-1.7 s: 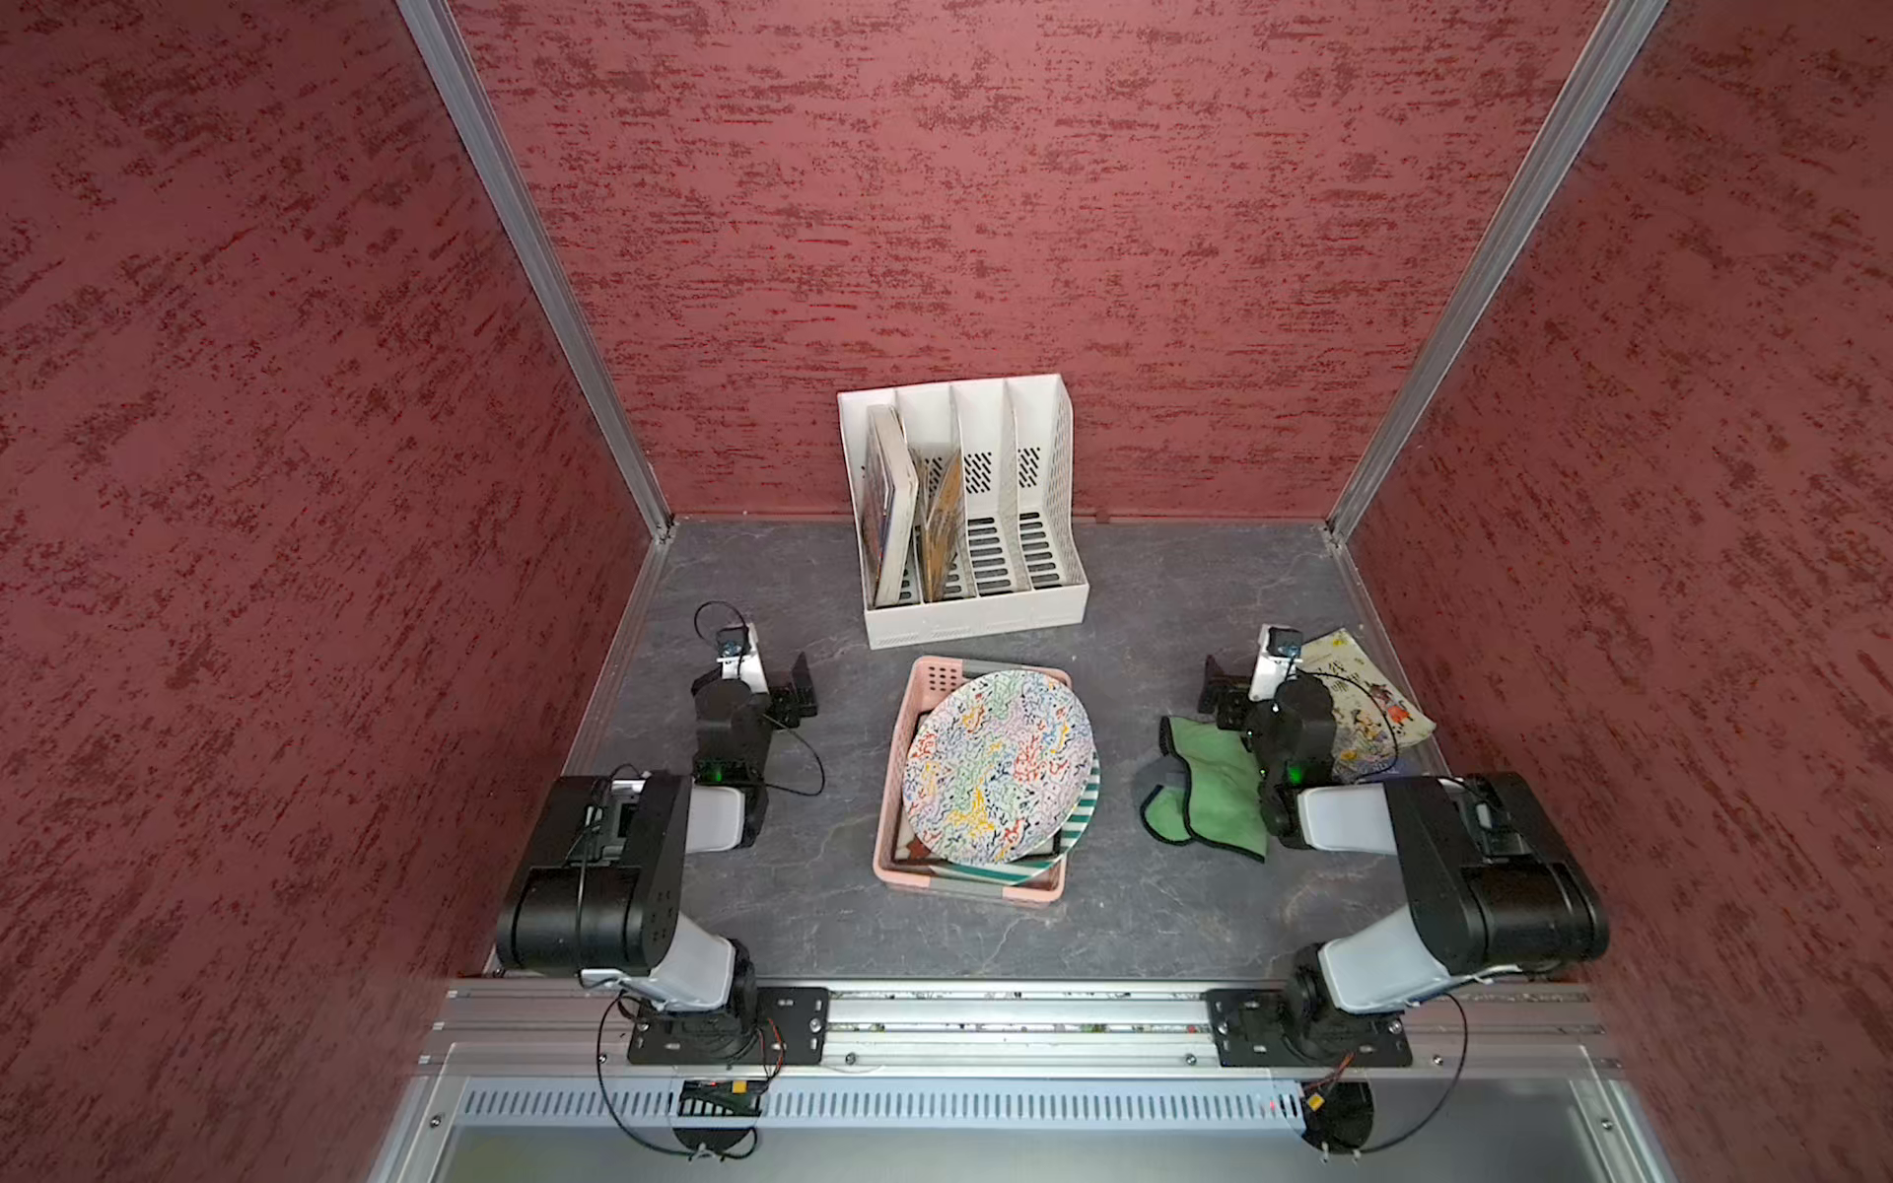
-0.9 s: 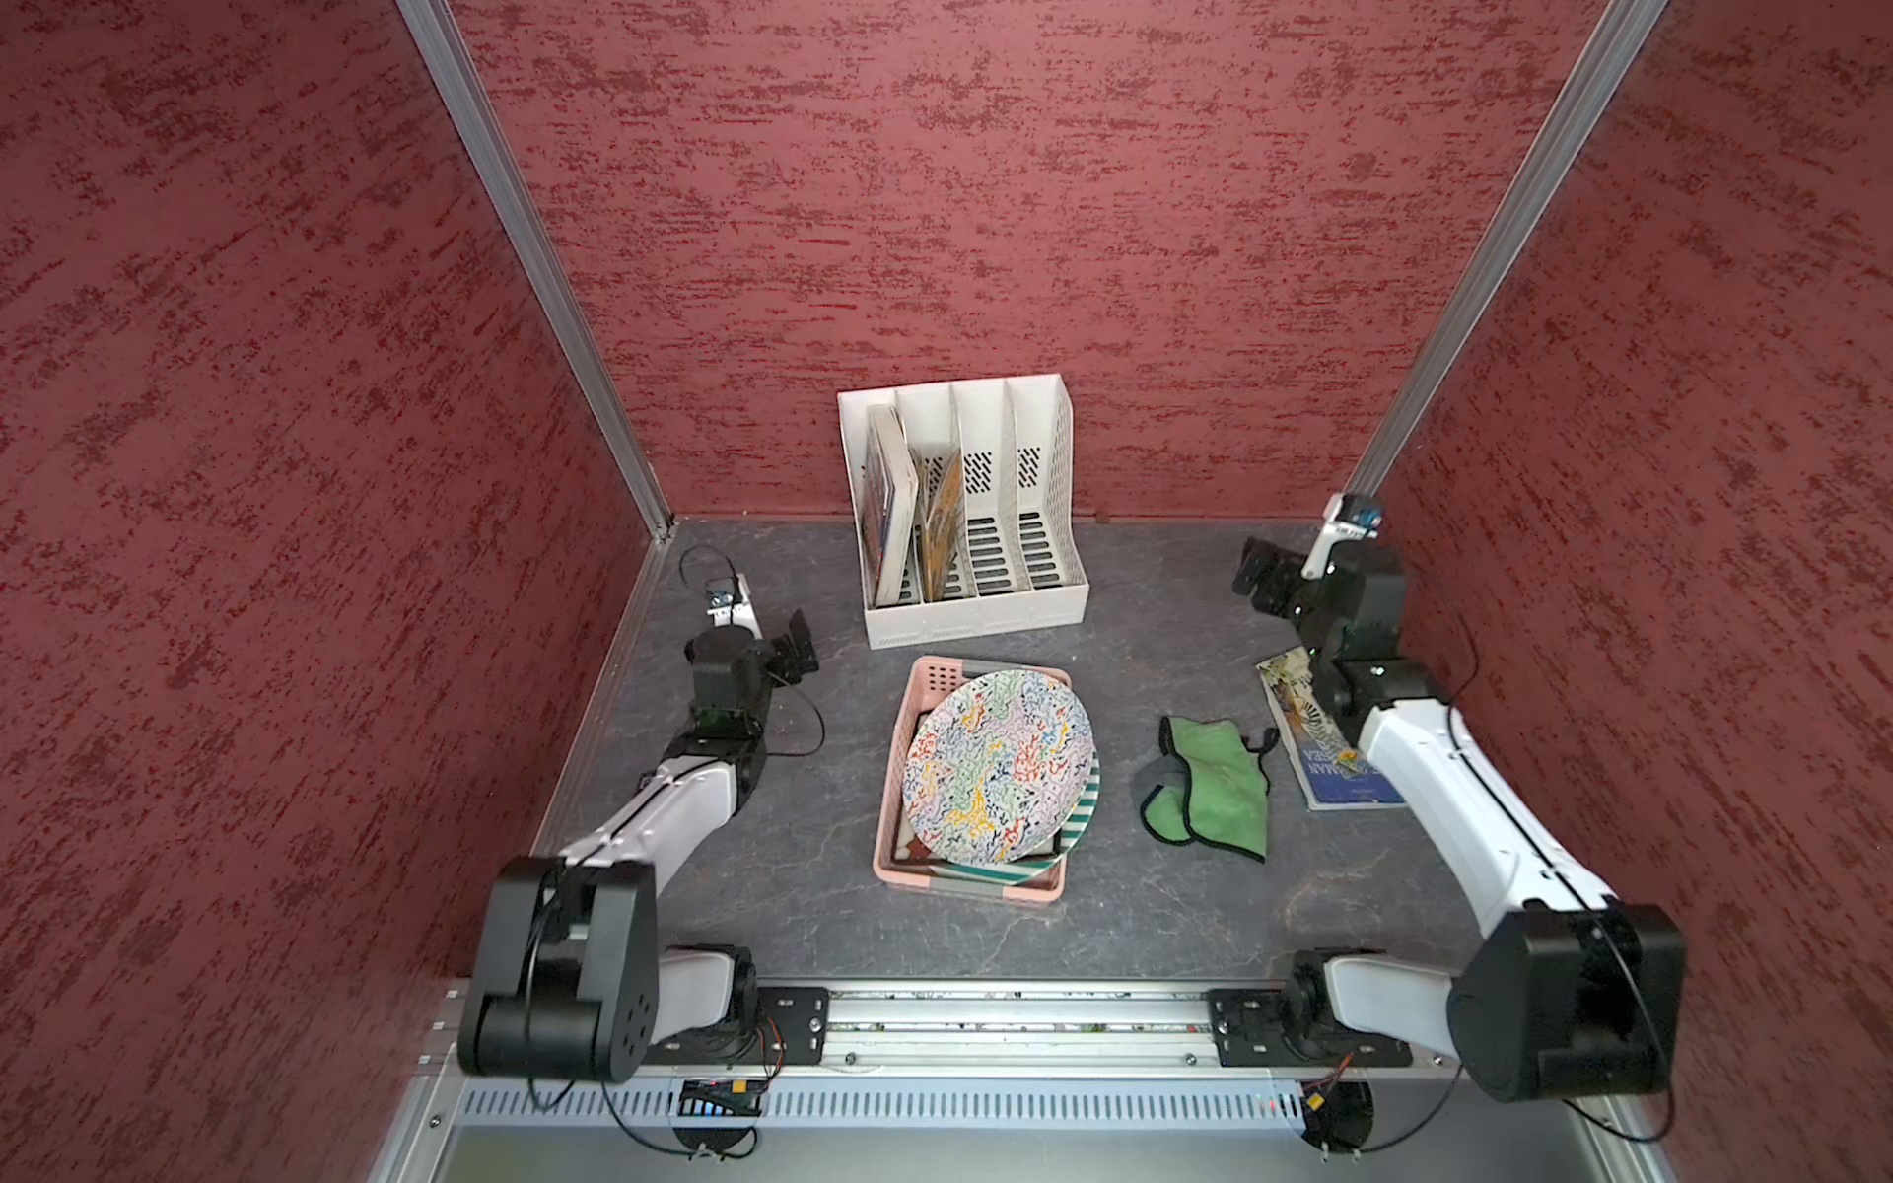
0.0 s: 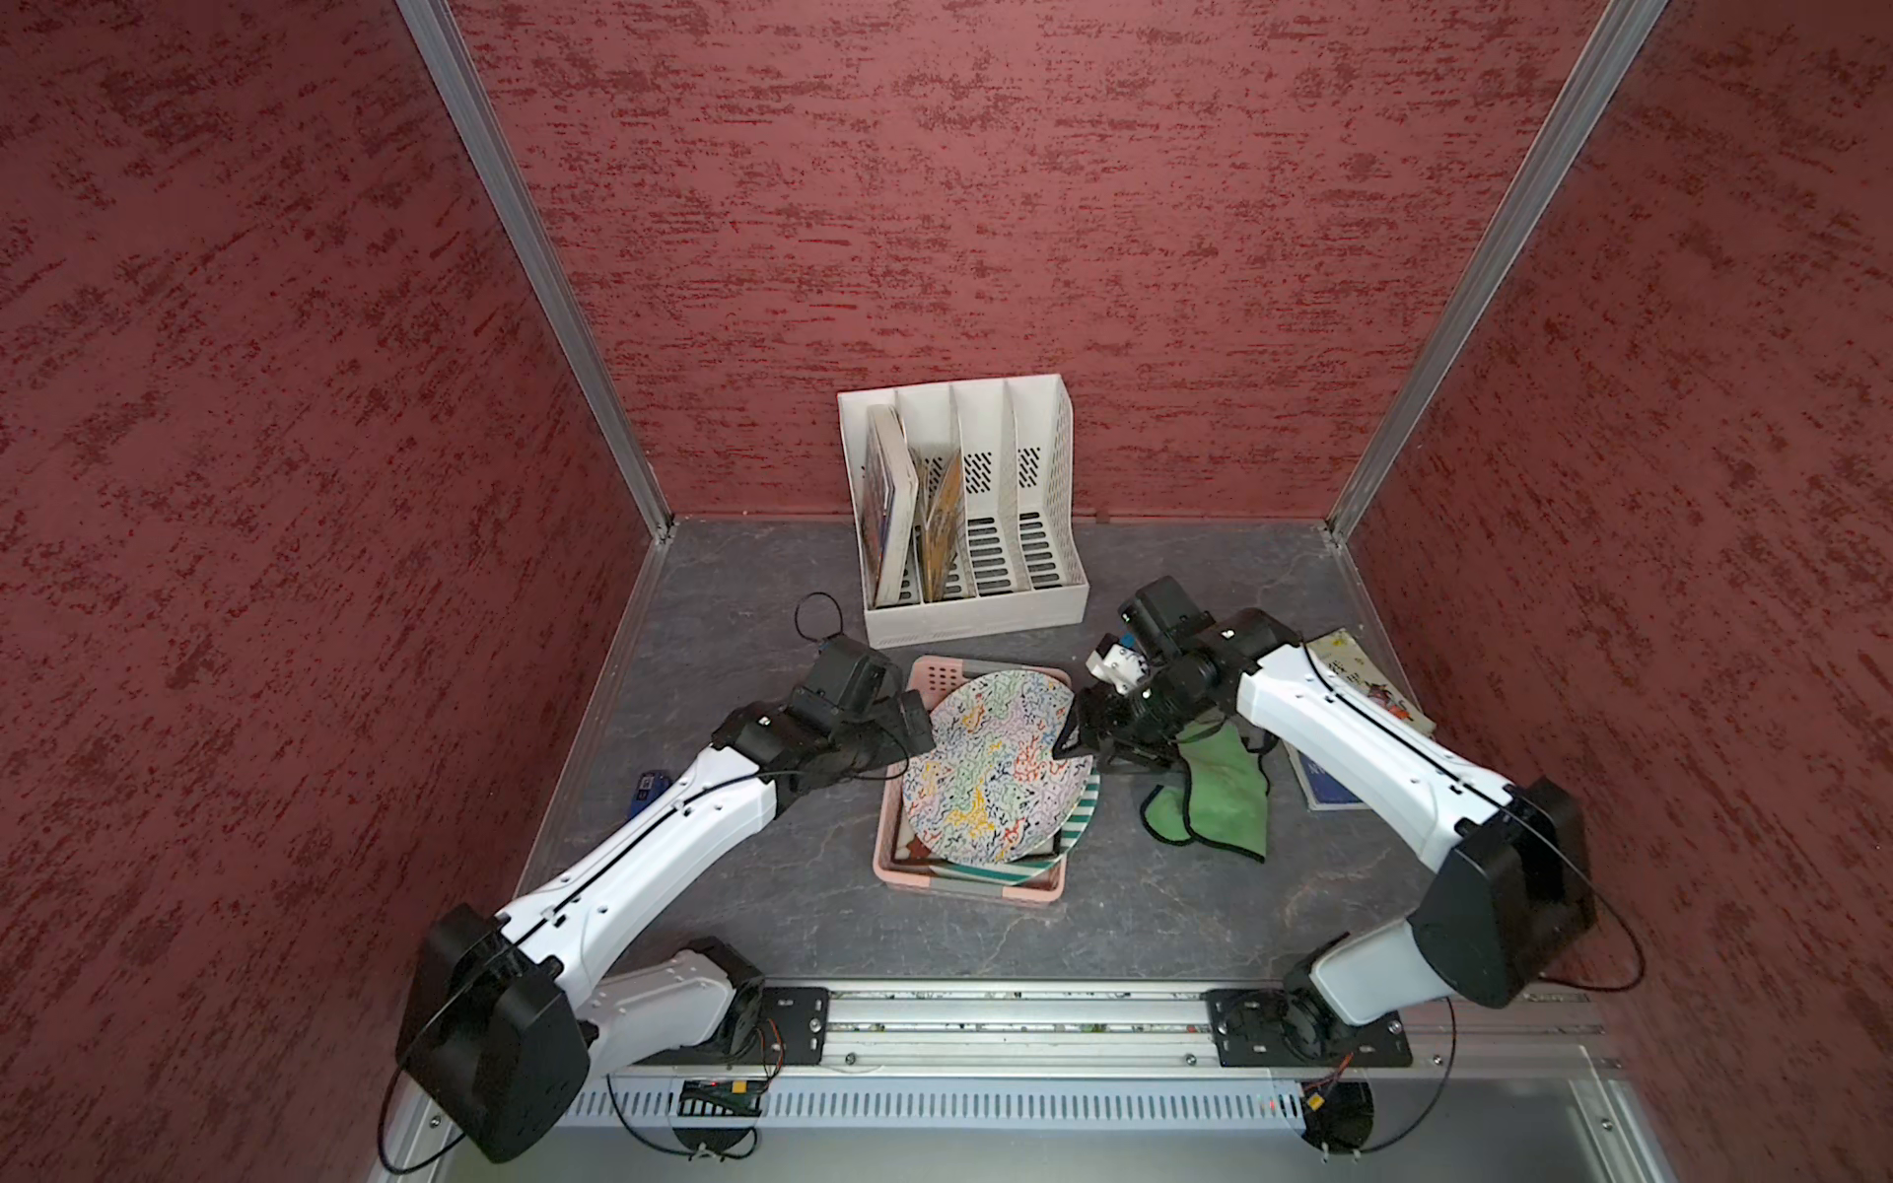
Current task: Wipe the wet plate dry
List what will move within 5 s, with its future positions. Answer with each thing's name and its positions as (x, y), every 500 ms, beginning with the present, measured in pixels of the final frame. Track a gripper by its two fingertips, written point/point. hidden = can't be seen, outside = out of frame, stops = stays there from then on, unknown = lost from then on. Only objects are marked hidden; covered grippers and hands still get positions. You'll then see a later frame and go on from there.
round multicoloured speckled plate: (1000, 766) (1006, 702) (1095, 608) (1327, 575) (1362, 588) (1304, 551) (1114, 517) (1106, 528) (1056, 568) (1099, 498) (1077, 431)
green and grey cloth: (1210, 790) (1210, 790) (1210, 790) (1210, 791) (1227, 750) (1233, 668) (1143, 574) (1080, 564) (1084, 515) (1041, 511) (1024, 431)
robot's left gripper: (859, 750)/(928, 725) (865, 785)/(921, 761) (963, 686)/(1026, 673) (1238, 727)/(1296, 755) (1210, 805)/(1219, 812) (1217, 576)/(1221, 577) (1189, 557)/(1193, 558) (1051, 537)/(1055, 536) (1149, 517)/(1152, 517) (1026, 499)/(1030, 498) (1090, 484)/(1093, 484)
robot's right gripper: (1053, 759)/(1096, 773) (1043, 758)/(1049, 759) (1126, 623)/(1130, 625) (1371, 644)/(1377, 648) (1365, 655)/(1370, 659) (1316, 586)/(1320, 589) (1149, 570)/(1150, 574) (1128, 571)/(1129, 575) (1115, 577)/(1116, 580) (1113, 594)/(1114, 597) (1154, 486)/(1154, 490)

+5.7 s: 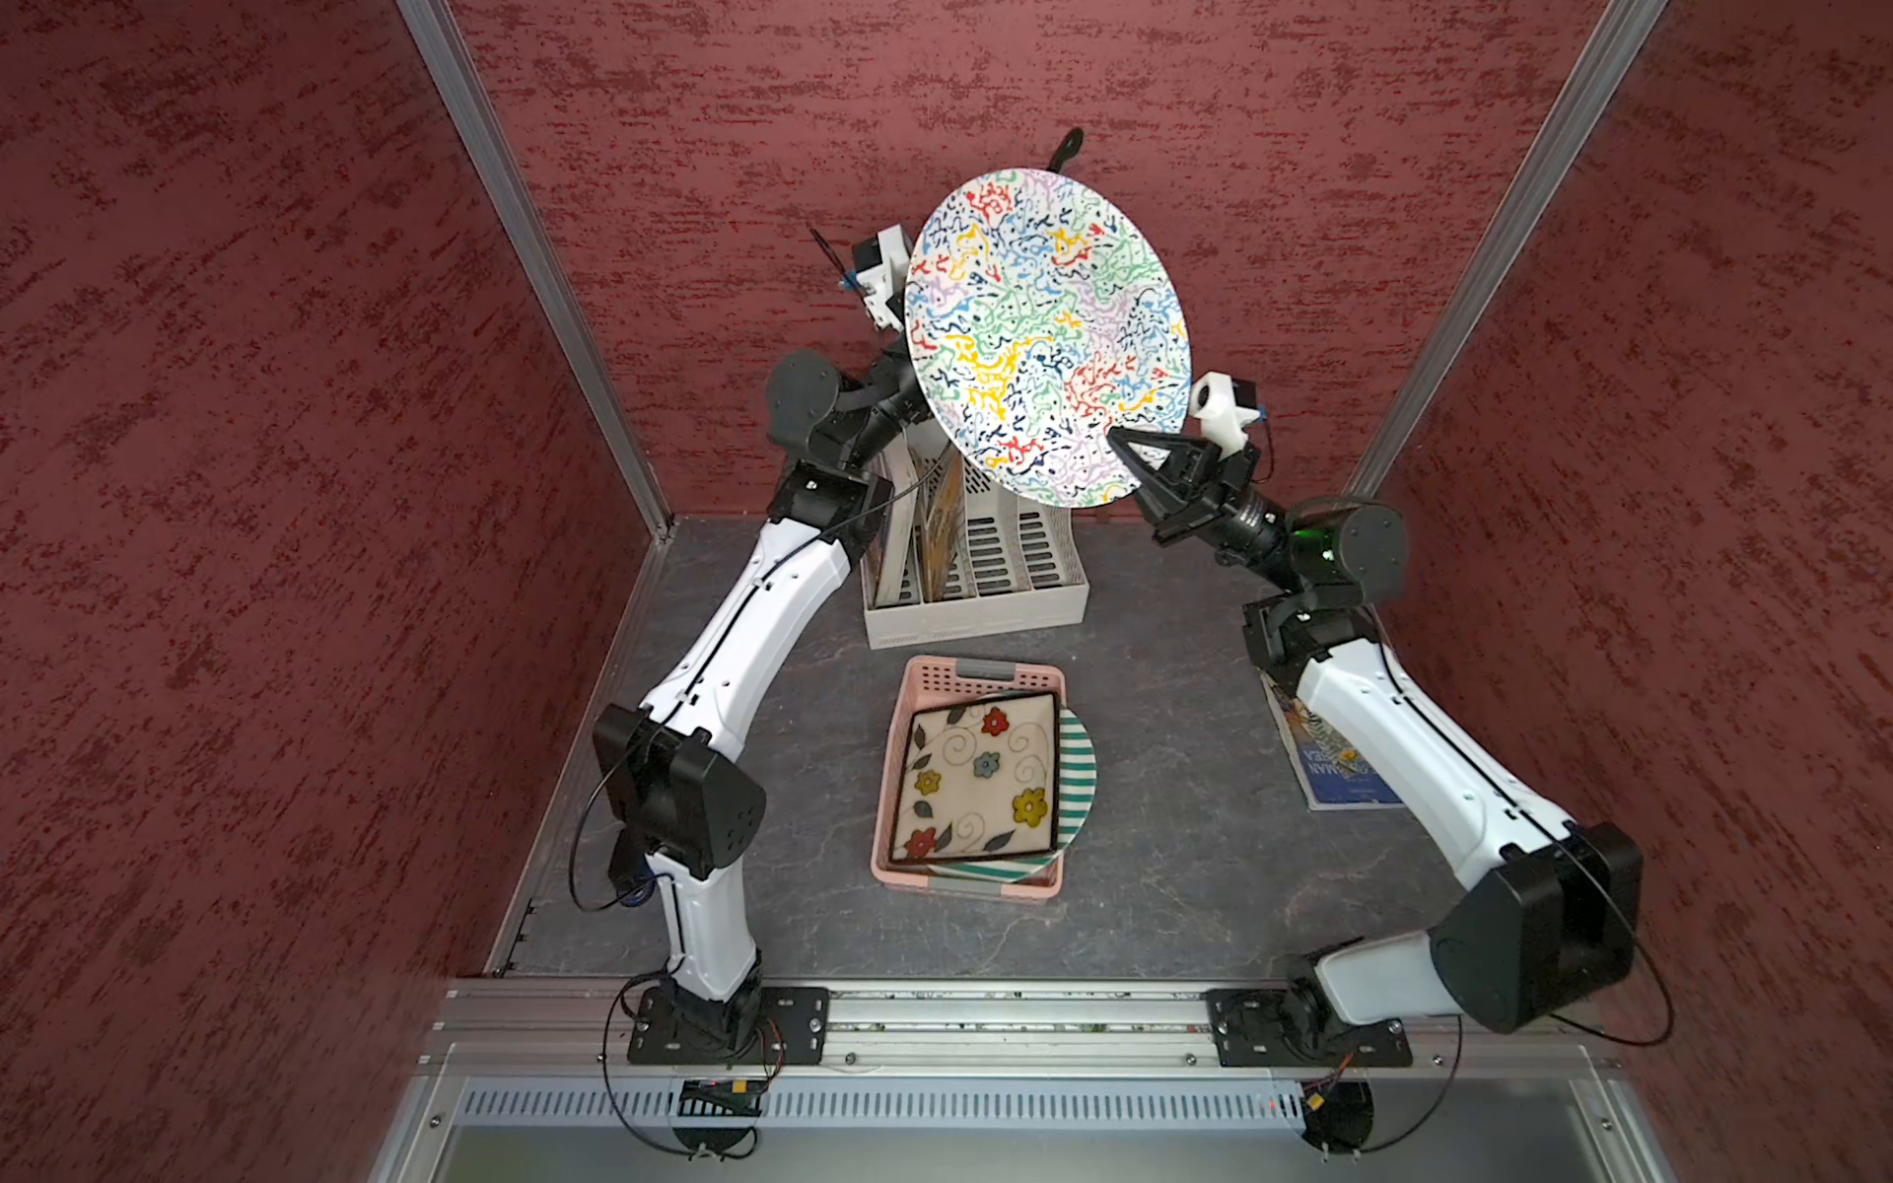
round multicoloured speckled plate: (1047, 337) (1097, 160) (1009, 293) (1097, 198) (1051, 326) (1000, 454) (989, 489) (989, 460) (1028, 402) (1077, 312) (997, 292)
green and grey cloth: (1000, 319) (1106, 379) (970, 313) (1029, 420) (1051, 457) (1020, 468) (974, 466) (988, 470) (970, 429) (970, 367) (988, 292)
robot's left gripper: (1027, 269)/(1026, 267) (1123, 335)/(1122, 332) (988, 206)/(986, 203) (1025, 376)/(1024, 374) (1073, 408)/(1077, 408) (1009, 455)/(1013, 454) (1051, 452)/(1055, 452) (919, 449)/(922, 448) (1018, 453)/(1020, 453) (958, 338)/(958, 335) (980, 237)/(980, 235)
robot's right gripper: (1111, 434)/(1107, 437) (1152, 285)/(1148, 287) (1081, 406)/(1076, 409) (1143, 312)/(1140, 315) (1072, 448)/(1073, 451) (1070, 492)/(1070, 495) (1039, 528)/(1040, 530) (1035, 536)/(1036, 538) (1113, 421)/(1113, 424) (1128, 396)/(1125, 399) (1066, 441)/(1062, 443)

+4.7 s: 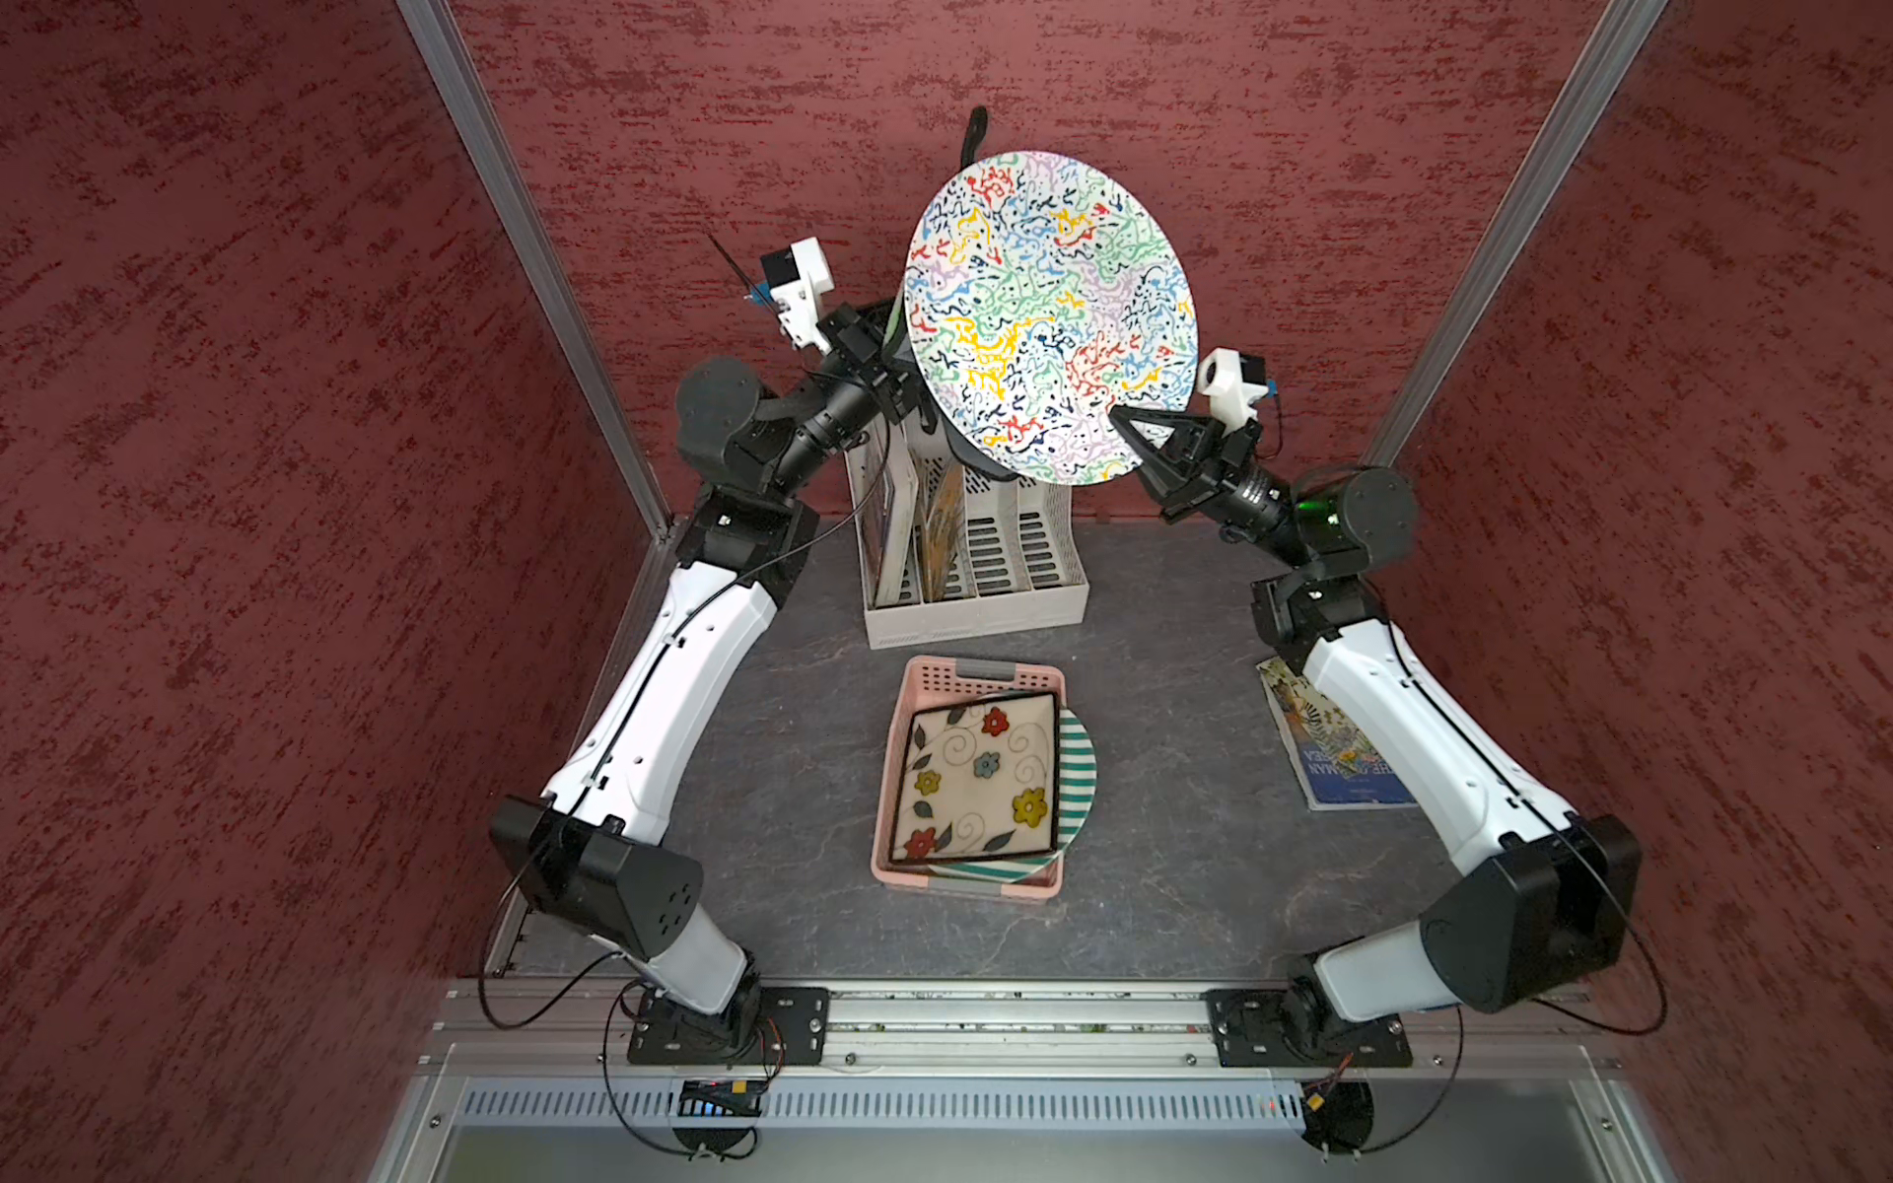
round multicoloured speckled plate: (1050, 316) (961, 275) (1050, 260) (1087, 266) (1083, 324) (1056, 373) (1029, 395) (984, 431) (1007, 405) (1073, 308) (1042, 219)
green and grey cloth: (970, 331) (1000, 266) (1000, 325) (1000, 388) (1022, 420) (1048, 439) (1052, 457) (1021, 456) (959, 456) (951, 417) (986, 305)
robot's left gripper: (955, 292)/(955, 289) (1055, 261)/(1054, 258) (973, 258)/(972, 255) (1015, 270)/(1013, 267) (1031, 357)/(1034, 356) (1089, 444)/(1093, 444) (955, 388)/(959, 388) (1019, 460)/(1023, 461) (993, 426)/(996, 425) (922, 391)/(923, 388) (929, 246)/(927, 243)
robot's right gripper: (1112, 413)/(1109, 416) (1060, 384)/(1055, 386) (1115, 366)/(1112, 368) (1100, 343)/(1097, 345) (1116, 423)/(1116, 427) (1106, 434)/(1107, 437) (1049, 535)/(1051, 537) (1087, 449)/(1089, 451) (1073, 430)/(1074, 432) (1097, 440)/(1096, 444) (1073, 413)/(1070, 415)

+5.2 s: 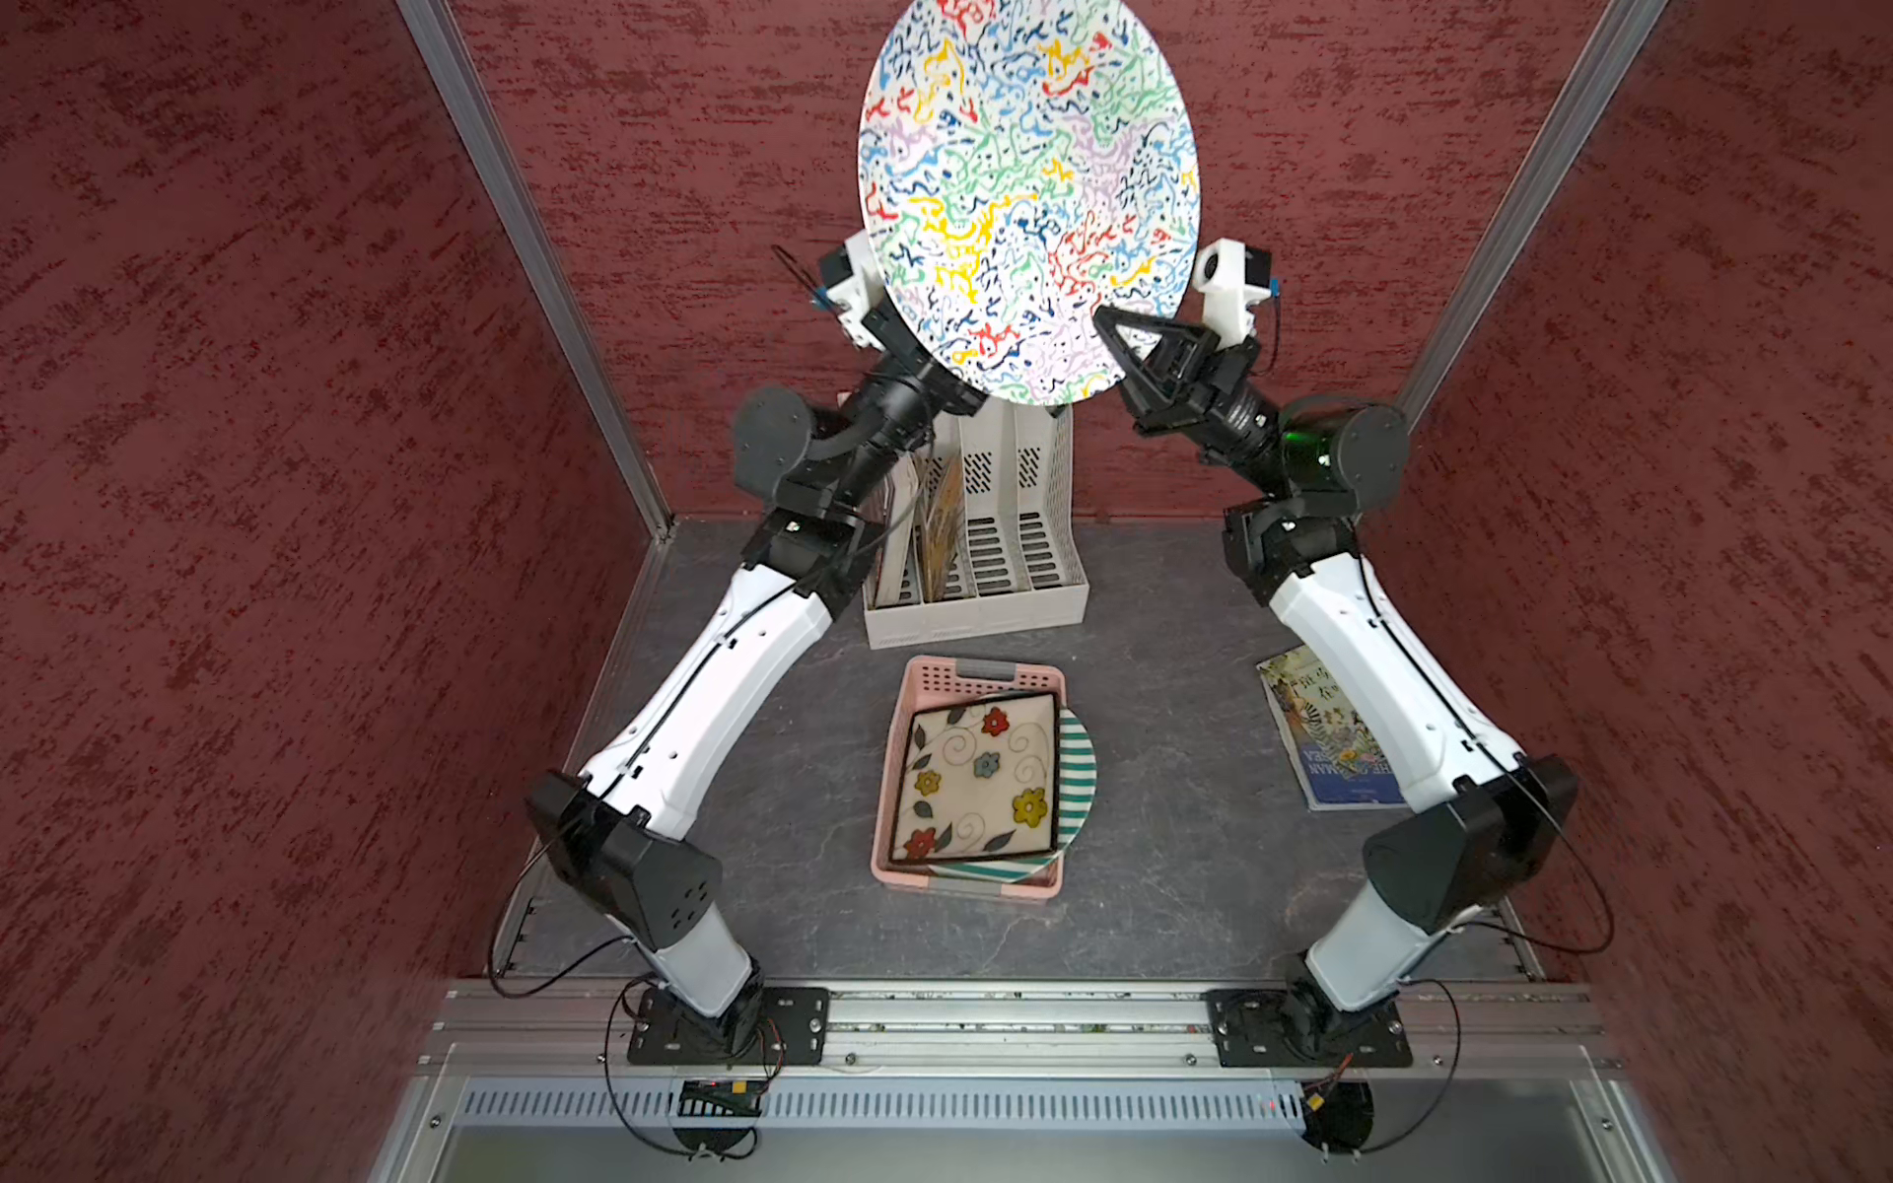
round multicoloured speckled plate: (1029, 183) (1083, 245) (1103, 180) (1213, 509) (1186, 592) (1164, 665) (1156, 689) stops
green and grey cloth: (1000, 260) (985, 260) (1065, 284) (893, 408) (900, 494) (906, 564) (906, 586) (893, 650) (880, 713) (878, 741) (917, 614)
square floral plate: (976, 778) (976, 778) (976, 778) (976, 778) (976, 778) (976, 778) (976, 778) (975, 778) (974, 778) (973, 764) (961, 705)
robot's left gripper: (1019, 262)/(1017, 259) (972, 237)/(970, 234) (1032, 253)/(1030, 251) (886, 388)/(888, 386) (885, 537)/(889, 535) (883, 539)/(886, 537) (880, 556)/(884, 555) (853, 659)/(856, 657) (863, 726)/(866, 725) (876, 727)/(879, 726) (882, 584)/(886, 583)
robot's right gripper: (1102, 312)/(1098, 315) (1136, 356)/(1132, 359) (1162, 310)/(1157, 312) (1231, 561)/(1232, 565) (1205, 643)/(1207, 646) (1189, 692)/(1192, 695) (1188, 727)/(1223, 763) (1116, 678)/(1136, 690) (1025, 762)/(1055, 769) (1009, 741)/(1012, 742) (999, 694)/(1007, 696)

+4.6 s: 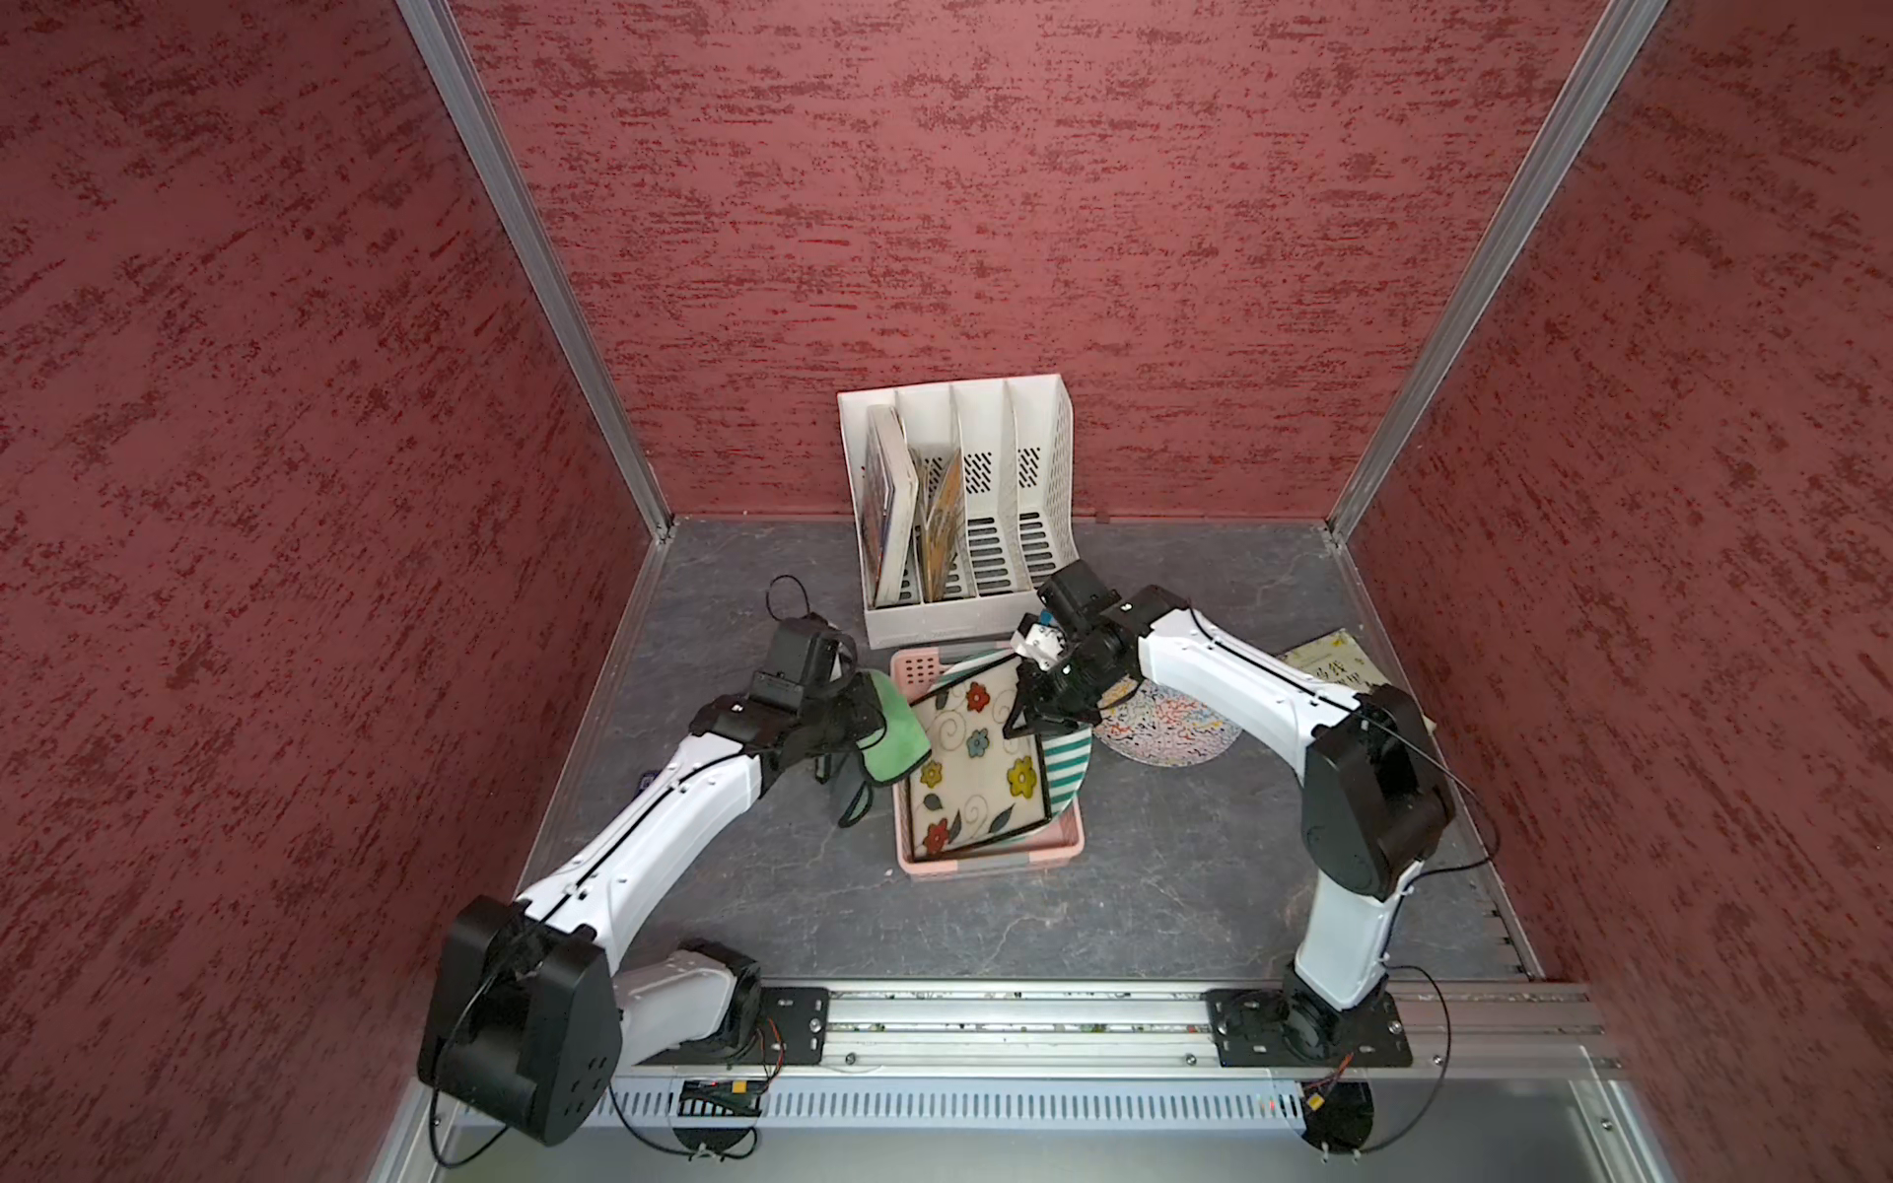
green and grey cloth: (881, 736) (926, 583) (1017, 600) (911, 554) (973, 538) (950, 520) (1007, 500) (977, 424) (950, 346) (911, 260) (991, 281)
square floral plate: (973, 757) (958, 692) (994, 547) (984, 540) (988, 519) (1029, 478) (991, 508) (1090, 380) (1109, 331) (1047, 325) (997, 228)
robot's left gripper: (875, 709)/(878, 708) (915, 568)/(919, 568) (1009, 591)/(1013, 591) (898, 559)/(901, 557) (1002, 516)/(1005, 515) (941, 531)/(944, 530) (1038, 496)/(1042, 495) (932, 428)/(934, 426) (912, 297)/(911, 295) (932, 230)/(930, 227) (1062, 210)/(1060, 207)
robot's right gripper: (1007, 736)/(1014, 737) (998, 675)/(1005, 677) (1007, 561)/(1011, 568) (1011, 537)/(1015, 543) (1024, 559)/(1028, 563) (1093, 461)/(1096, 467) (1025, 532)/(1029, 536) (1176, 380)/(1174, 388) (1151, 371)/(1144, 379) (1114, 371)/(1106, 378) (1089, 294)/(1078, 299)

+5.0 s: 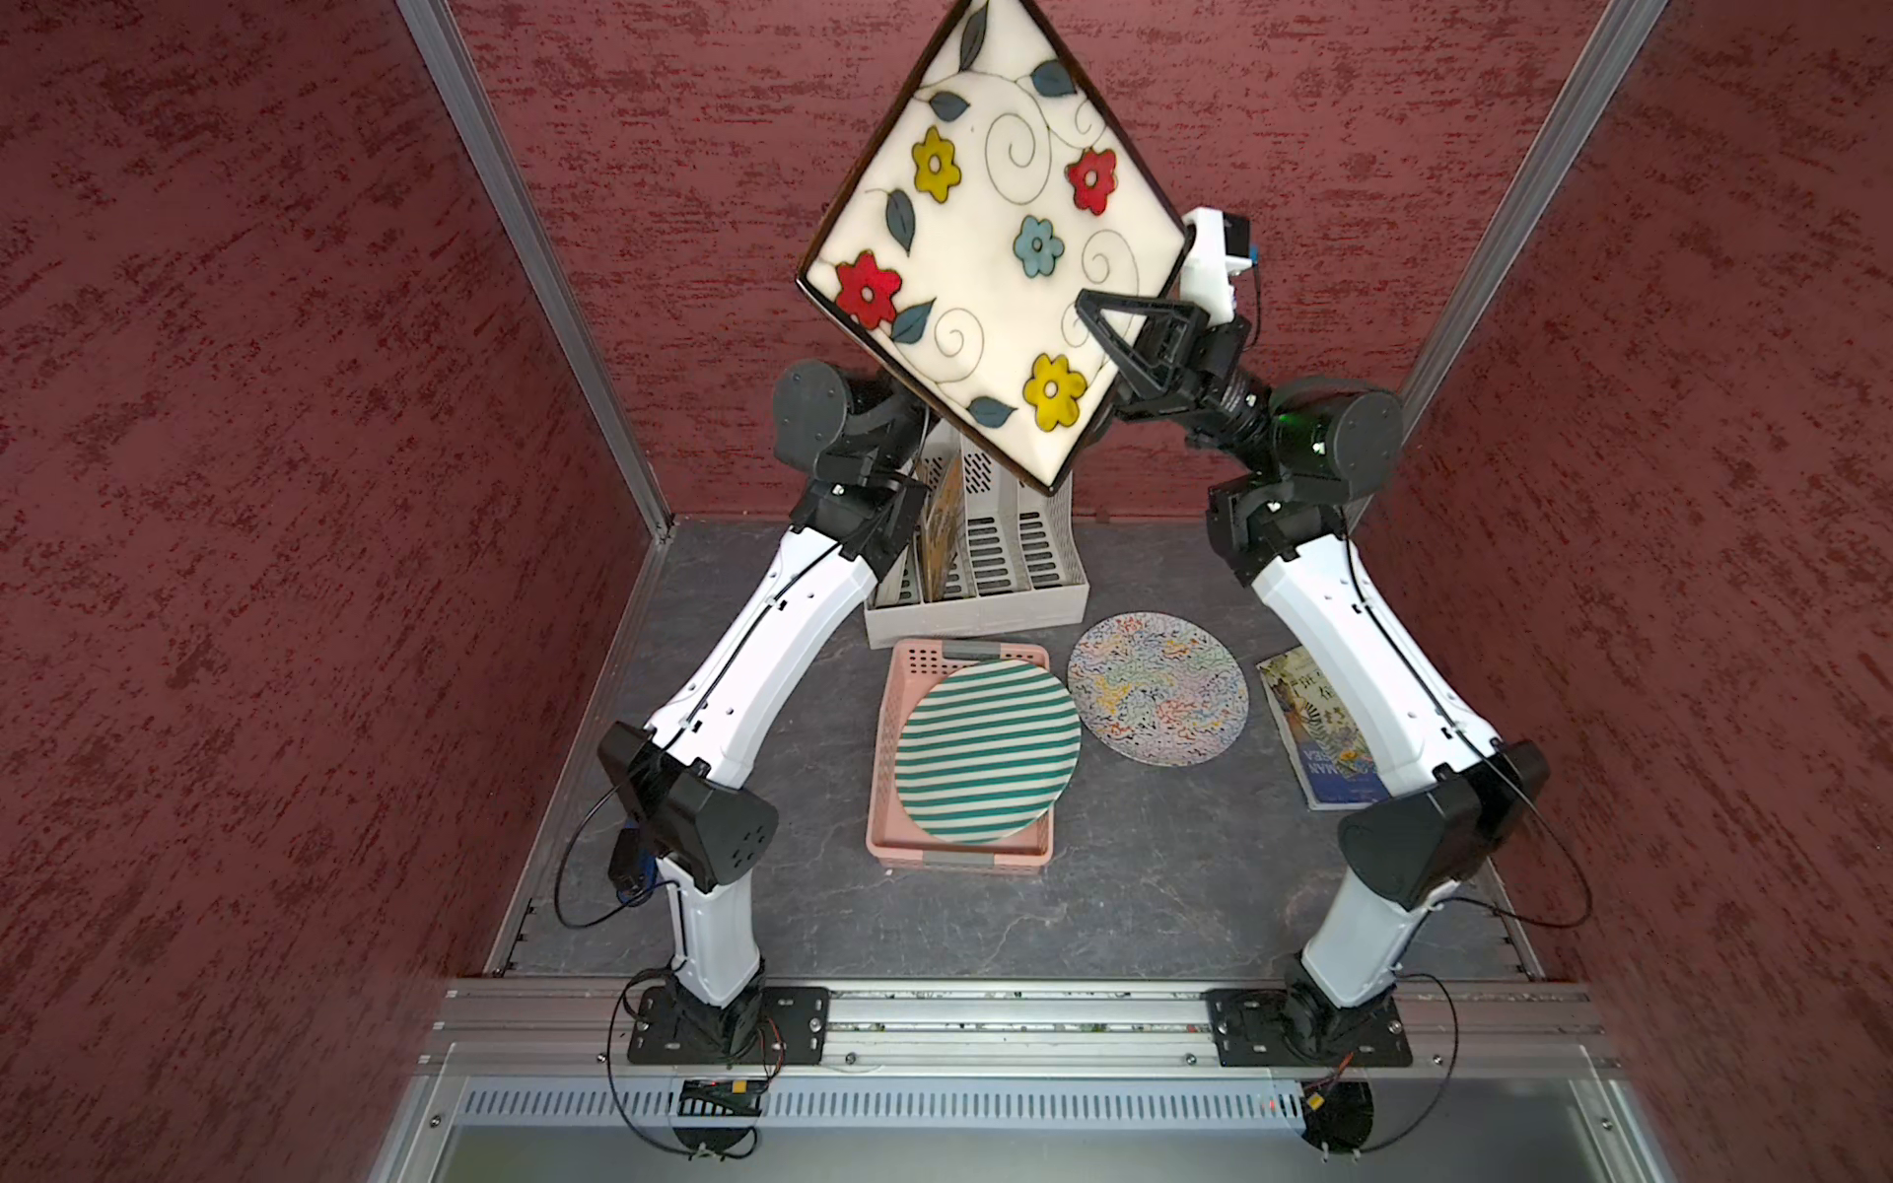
green and grey cloth: (991, 281) (991, 287) (1047, 251) (1017, 372) (1064, 464) (1062, 484) (994, 467) (988, 454) (982, 440) (959, 415) (910, 372)
square floral plate: (997, 228) (1077, 260) (1085, 195) (1130, 271) (1109, 346) (1056, 431) (1012, 523) (1048, 460) (1084, 396) (1100, 346) (1083, 316)
robot's left gripper: (1062, 210)/(1060, 207) (1005, 222)/(1003, 218) (1060, 206)/(1056, 203) (1063, 375)/(1062, 372) (1078, 421)/(1082, 420) (1066, 466)/(1070, 466) (1008, 431)/(1012, 431) (988, 482)/(992, 481) (1027, 448)/(1029, 448) (928, 358)/(928, 356) (885, 316)/(885, 314)
robot's right gripper: (1089, 294)/(1078, 299) (1149, 310)/(1142, 317) (1169, 267)/(1159, 272) (1196, 278)/(1191, 287) (1148, 394)/(1150, 402) (1128, 400)/(1130, 407) (1060, 516)/(1063, 521) (1094, 434)/(1096, 440) (1056, 478)/(1058, 483) (1137, 373)/(1133, 381) (1120, 364)/(1113, 372)

